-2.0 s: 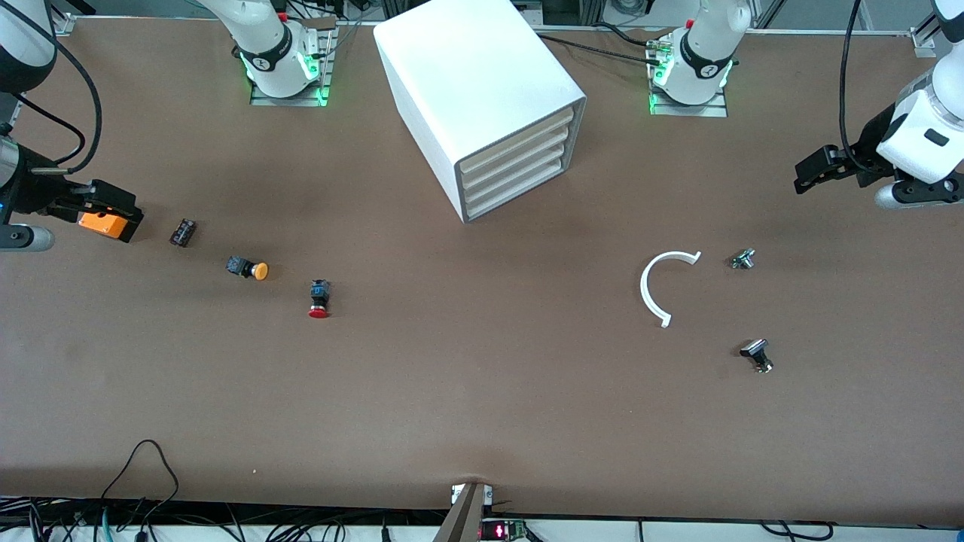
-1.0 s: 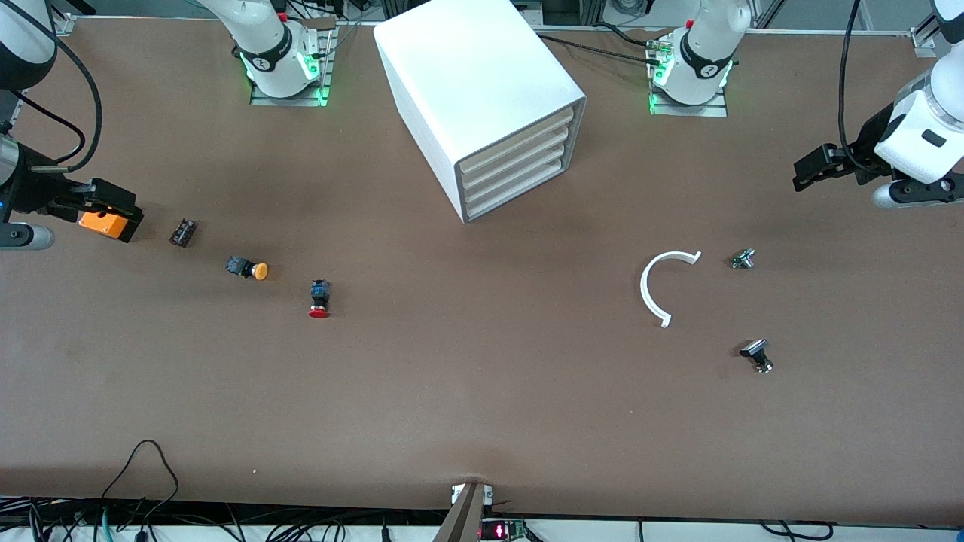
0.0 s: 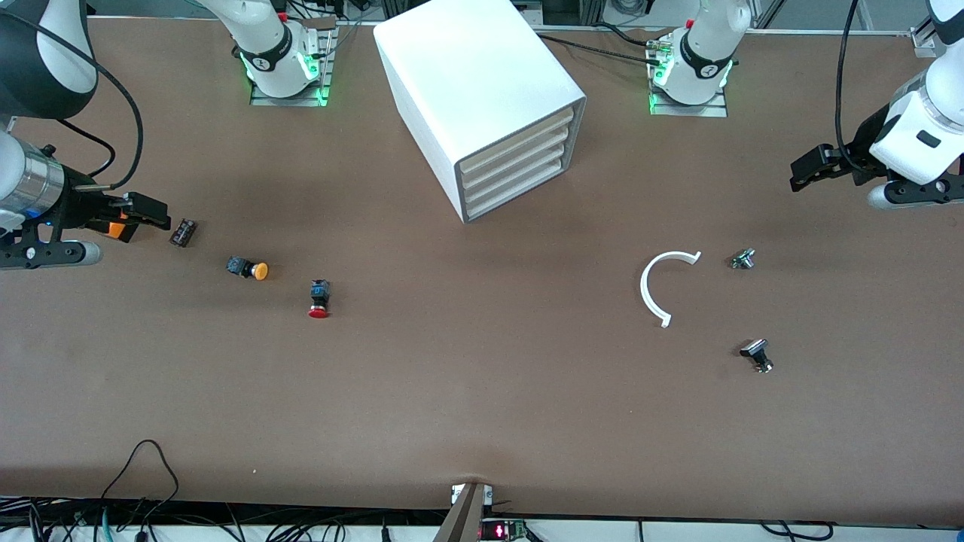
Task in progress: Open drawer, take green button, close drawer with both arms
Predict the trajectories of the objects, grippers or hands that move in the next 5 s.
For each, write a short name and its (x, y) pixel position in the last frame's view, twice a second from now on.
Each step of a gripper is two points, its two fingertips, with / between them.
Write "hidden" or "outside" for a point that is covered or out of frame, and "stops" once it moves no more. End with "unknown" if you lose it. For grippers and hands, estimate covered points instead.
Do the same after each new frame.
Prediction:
white drawer: (490, 137) (490, 137) (490, 137) (490, 137) (490, 137) (490, 137) (490, 137) (490, 137) (490, 137) (491, 139) (507, 162)
robot's left gripper: (794, 186)/(852, 181) (776, 193)/(833, 190) (756, 208)/(810, 207) (675, 223)/(713, 229) (597, 197)/(621, 209) (567, 177)/(577, 197) (542, 173)/(550, 186) (527, 163)/(534, 174) (527, 161)/(531, 167) (528, 160)/(530, 163) (548, 196)/(550, 199)
robot's right gripper: (110, 227)/(166, 224) (115, 227)/(170, 224) (120, 226)/(176, 222) (120, 226)/(177, 222) (119, 226)/(175, 222) (130, 234)/(186, 224) (197, 266)/(250, 251) (250, 266)/(298, 247) (267, 265)/(314, 244) (275, 265)/(321, 244) (312, 273)/(356, 249)

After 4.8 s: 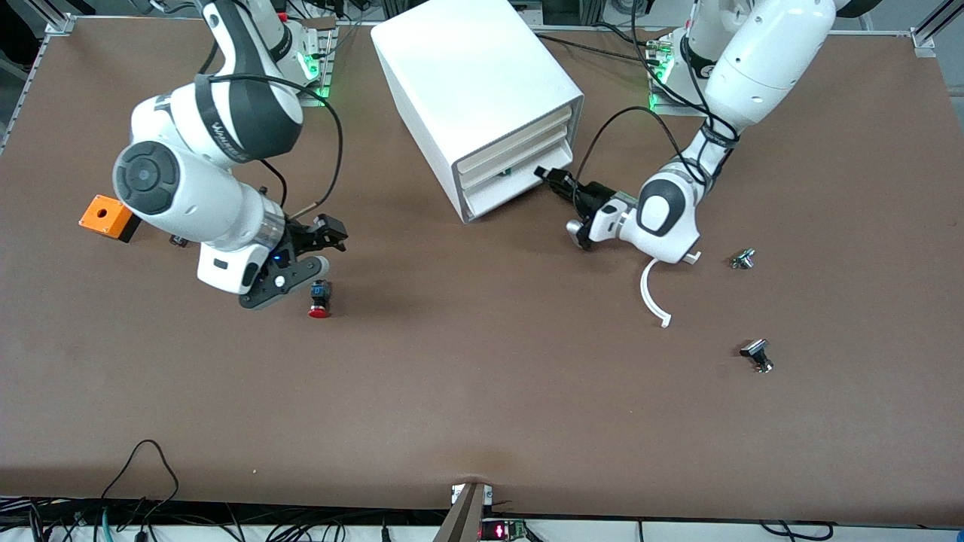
white drawer: (493, 142) (527, 191) (537, 204) stops
green button: hidden (524, 217) (534, 230) (536, 233) stops
robot's left gripper: (535, 171)/(537, 174) (566, 224)/(567, 226) (580, 239)/(584, 245) (611, 244)/(624, 263) (708, 254)/(741, 286) (779, 194)/(833, 216) (804, 171)/(860, 164) (792, 185)/(851, 177) (798, 191)/(859, 189) (799, 199)/(859, 197) (800, 199)/(860, 197)
robot's right gripper: (294, 271)/(339, 248) (347, 268)/(389, 240) (423, 248)/(456, 212) (484, 244)/(504, 204) (517, 223)/(527, 182) (511, 243)/(518, 203) (520, 247)/(526, 208) (524, 250)/(528, 212) (527, 252)/(530, 215) (529, 252)/(530, 228) (532, 249)/(533, 233)

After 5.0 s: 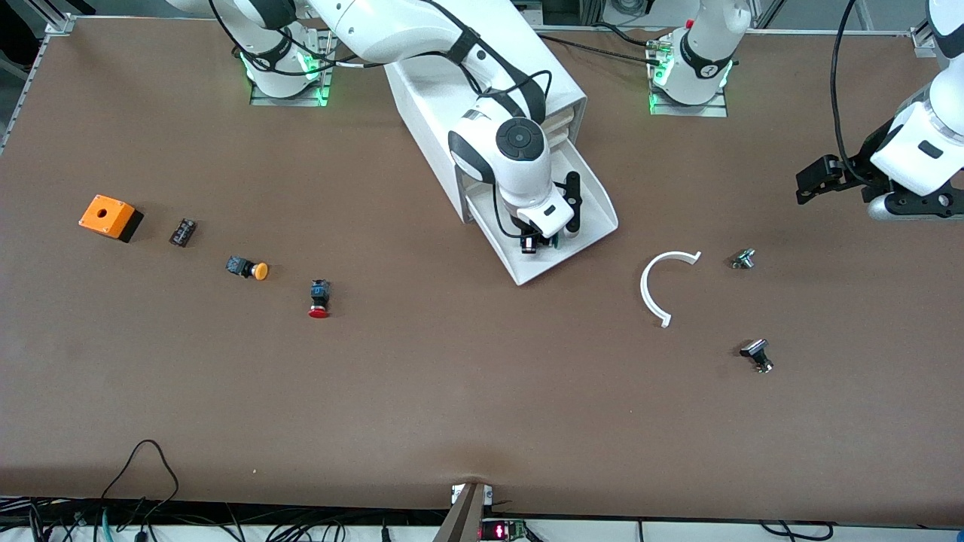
white drawer: (539, 208) (539, 208) (539, 208) (539, 208) (539, 208) (539, 208) (539, 208) (539, 208) (539, 208) (529, 193) (510, 165)
green button: (539, 238) (532, 240) (446, 272) (360, 305) (290, 332) (287, 336) stops
robot's left gripper: (801, 199)/(861, 197) (803, 199)/(862, 198) (802, 200)/(861, 198) (804, 201)/(863, 198) (802, 202)/(862, 200) (785, 223)/(842, 222) (751, 232)/(810, 235) (666, 262)/(710, 252) (595, 281)/(631, 266) (563, 270)/(598, 256) (538, 233)/(573, 220)
robot's right gripper: (532, 249)/(533, 233) (522, 251)/(526, 233) (445, 291)/(455, 273) (335, 332)/(351, 318) (287, 329)/(302, 319) (276, 343)/(289, 331) (266, 351)/(296, 322) (282, 326)/(320, 299) (304, 275)/(351, 271) (197, 276)/(247, 284) (80, 248)/(136, 248)

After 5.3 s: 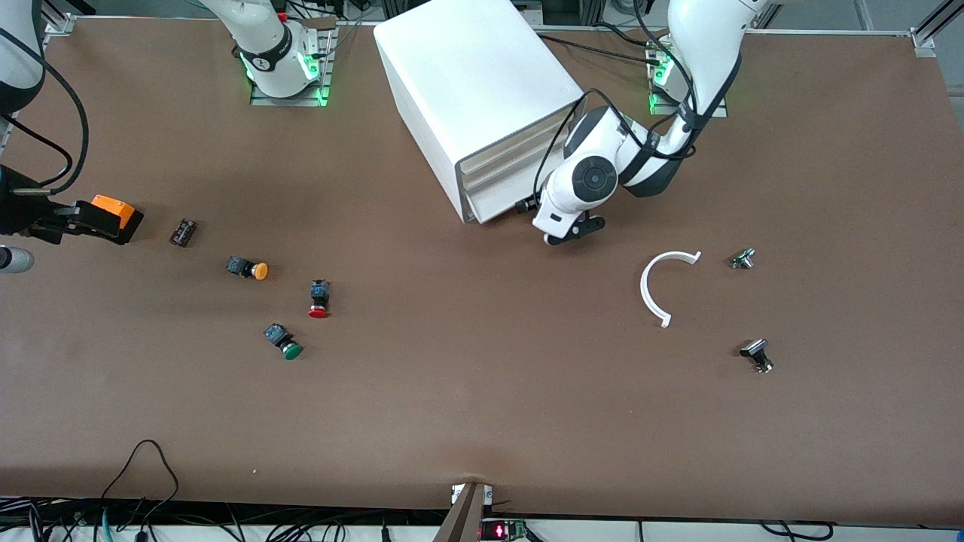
robot's left gripper: (526, 205)/(561, 193) (518, 183)/(553, 171) (548, 221)/(583, 207) (641, 244)/(680, 240) (742, 210)/(795, 213) (786, 190)/(842, 193) (799, 191)/(859, 193) (805, 199)/(866, 197) stops
robot's right gripper: (63, 238)/(122, 239) (54, 221)/(114, 224) (59, 212)/(119, 216) (57, 211)/(117, 215) (57, 213)/(117, 216) (59, 190)/(118, 194) (63, 190)/(122, 194) stops

